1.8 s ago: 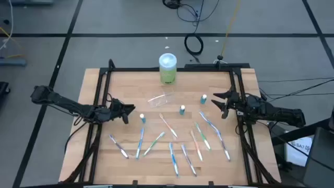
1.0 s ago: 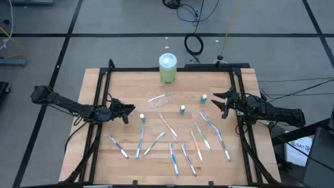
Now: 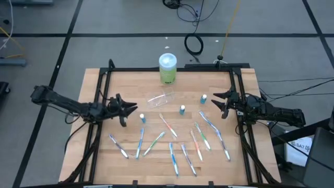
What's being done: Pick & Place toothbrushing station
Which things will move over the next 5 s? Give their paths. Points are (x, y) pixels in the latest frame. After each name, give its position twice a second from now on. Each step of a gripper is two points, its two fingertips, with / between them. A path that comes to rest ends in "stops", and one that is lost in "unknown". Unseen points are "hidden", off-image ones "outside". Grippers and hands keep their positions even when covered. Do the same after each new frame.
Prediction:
robot's left gripper: (137, 104)/(138, 107) (135, 97)/(136, 101) (134, 94)/(135, 98) (136, 102)/(137, 106) (136, 108)/(137, 113) (136, 112)/(137, 118) (127, 117)/(129, 121) (114, 133)/(119, 134) (110, 143)/(117, 141) (110, 141)/(116, 140) (113, 141)/(119, 140)
robot's right gripper: (212, 100)/(213, 95) (211, 100)/(213, 96) (211, 100)/(213, 95) (208, 107)/(209, 102) (207, 104)/(208, 96) (205, 104)/(205, 96) (190, 101)/(190, 93) (188, 93)/(190, 85) stops

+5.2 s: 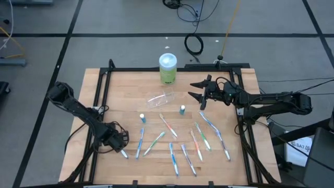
purple and white toothbrush: (118, 146) (118, 145) (121, 138) (126, 123) (131, 105) (139, 87) (148, 83) (151, 88) (152, 91) stops
robot's left gripper: (114, 141)/(120, 139) (116, 136)/(118, 136) (118, 130)/(118, 130) (126, 116)/(126, 117) (132, 99)/(133, 99) (142, 80)/(142, 80) (149, 80)/(149, 80) (152, 86)/(152, 86) (152, 91)/(152, 91) (150, 90)/(150, 90) (149, 90)/(151, 93)

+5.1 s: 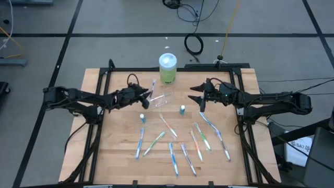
small teal tube with white cap: (142, 118) (142, 118) (142, 118) (142, 118) (143, 118) (144, 118) (147, 113) (152, 98) stops
robot's left gripper: (148, 90)/(151, 93) (148, 101)/(149, 105) (144, 110)/(145, 114) (141, 111)/(143, 119) (143, 113)/(145, 120) (144, 114)/(145, 118) (149, 113)/(150, 116) (153, 94)/(154, 97) stops

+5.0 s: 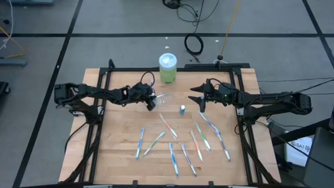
blue and white toothbrush: (210, 123) (210, 123) (210, 123) (210, 123) (210, 123) (210, 123) (210, 122) (206, 117) (195, 105) (183, 96) (171, 89)
robot's left gripper: (154, 94)/(156, 97) (153, 92)/(156, 97) (148, 96)/(150, 102) (142, 106)/(144, 112) (142, 102)/(144, 108) stops
robot's right gripper: (188, 96)/(190, 90) (188, 96)/(190, 90) (187, 100)/(189, 93) (185, 112)/(186, 105) (191, 119)/(194, 112) (203, 120)/(208, 115) (201, 120)/(204, 116) (200, 118)/(200, 118) (190, 103)/(190, 103) (179, 92)/(179, 91) (166, 85)/(166, 85)

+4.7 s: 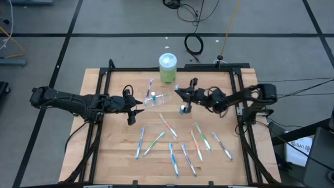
blue and white toothbrush: (178, 92) (166, 87) (164, 88) stops
blue and white toothbrush: (140, 143) (140, 143) (140, 143) (140, 143) (140, 143) (140, 143) (140, 143) (140, 143) (142, 132) (143, 121) (144, 105)
robot's left gripper: (143, 103)/(144, 110) (144, 103)/(145, 109) (144, 103)/(145, 109) (144, 103)/(145, 109) (144, 103)/(145, 109) (143, 108)/(145, 113) (141, 123)/(143, 128) (140, 129)/(143, 133) (142, 130)/(145, 134) (144, 129)/(144, 130) (146, 97)/(146, 97)
robot's right gripper: (174, 90)/(175, 89) (163, 85)/(163, 84) (161, 86)/(161, 85) (162, 87)/(163, 85) (161, 88)/(164, 83) (164, 101)/(166, 95) (166, 108)/(168, 101) (166, 107)/(168, 100) stops

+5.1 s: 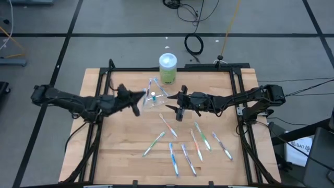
blue and white toothbrush: (144, 99) (146, 87) (149, 89) stops
robot's left gripper: (145, 91)/(145, 91) (149, 79)/(149, 79) (150, 83)/(150, 83) (150, 86)/(152, 88) (148, 85)/(151, 87) (142, 81)/(145, 84) (142, 82)/(145, 86) (142, 84)/(145, 87) (144, 87)/(147, 90) (144, 88)/(147, 91) (146, 85)/(148, 89)

